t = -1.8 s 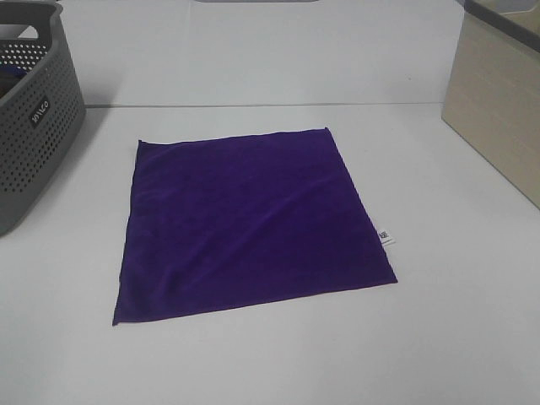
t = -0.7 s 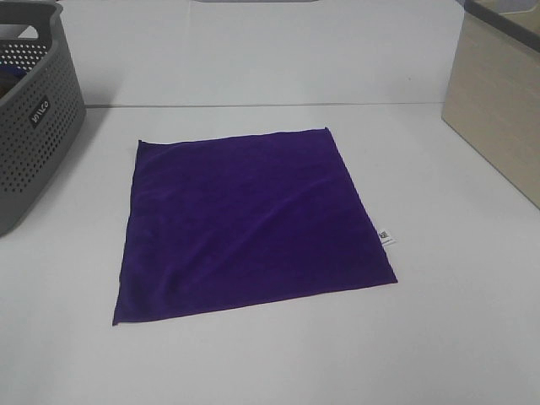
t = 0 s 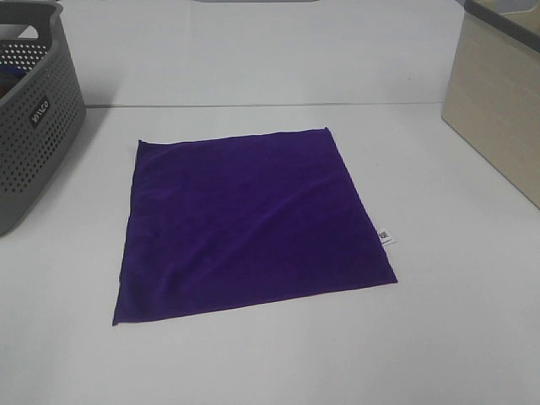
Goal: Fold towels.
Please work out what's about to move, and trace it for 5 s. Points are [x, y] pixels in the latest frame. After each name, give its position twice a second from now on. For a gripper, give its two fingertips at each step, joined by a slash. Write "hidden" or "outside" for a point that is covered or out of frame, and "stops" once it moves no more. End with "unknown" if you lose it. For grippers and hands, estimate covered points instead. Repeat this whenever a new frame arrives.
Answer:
purple towel: [246, 225] [246, 225] [246, 225] [246, 225] [246, 225] [246, 225] [246, 225] [246, 225] [253, 222] [261, 217] [260, 202]
left gripper: outside outside [78, 211]/[4, 226] [102, 258]/[32, 271] [129, 275]/[69, 297] [139, 283]/[81, 308] [138, 285]/[81, 308] [133, 293]/[74, 310] [202, 277]/[144, 286] [225, 270]/[194, 274] [221, 249]/[212, 251]
right gripper: outside outside [424, 158]/[463, 169] [427, 193]/[458, 220] [417, 220]/[453, 245] [413, 228]/[450, 253] [377, 239]/[412, 263] [365, 245]/[400, 267] [349, 250]/[383, 261] [347, 251]/[366, 255] [348, 226]/[355, 227]

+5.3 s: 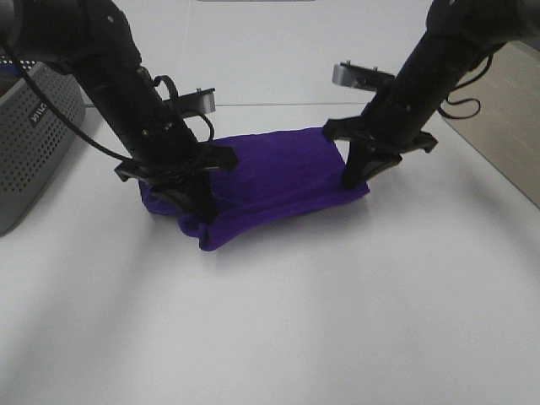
purple towel: [251, 183] [235, 150] [231, 156] [228, 159] [228, 159] [228, 159] [239, 157] [251, 155] [251, 154] [255, 151] [267, 153]
left gripper: [211, 218]/[203, 219] [175, 132]/[168, 133] [178, 146]/[171, 148] [194, 148]/[144, 155] [151, 154]/[96, 154] [151, 161]/[105, 178] [193, 153]/[153, 174] [192, 168]/[183, 173] [207, 150]/[200, 153] [234, 127]/[227, 129] [287, 132]/[276, 134]
right gripper: [345, 184]/[353, 185] [309, 105]/[316, 106] [300, 117]/[307, 118] [298, 135]/[341, 130] [312, 94]/[366, 87] [315, 88]/[370, 81] [321, 90]/[377, 81] [326, 91]/[383, 80] [334, 53]/[392, 43] [342, 9]/[403, 0] outside

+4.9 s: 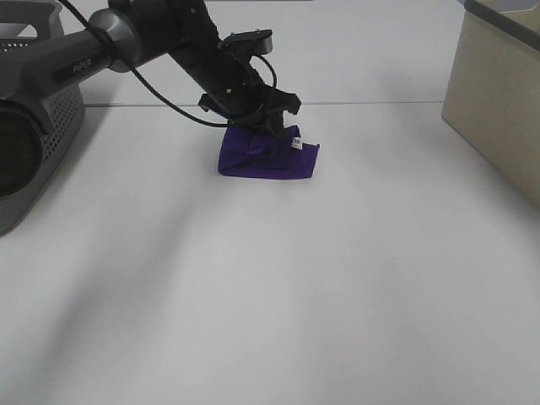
purple towel: [266, 154] [277, 148] stops
left gripper: [281, 135]/[273, 137] [324, 114]/[292, 117] [219, 73]/[182, 65] [124, 33]/[82, 29] [102, 6]/[56, 4] [105, 6]/[58, 5] [106, 5]/[60, 5] [106, 5]/[60, 5] [103, 5]/[57, 4] [84, 8]/[37, 1] outside
right gripper: outside outside outside outside [248, 64]/[280, 66] [226, 126]/[232, 129] [246, 141]/[251, 145] [289, 125]/[294, 129] [305, 102]/[317, 106] [341, 35]/[393, 36] outside

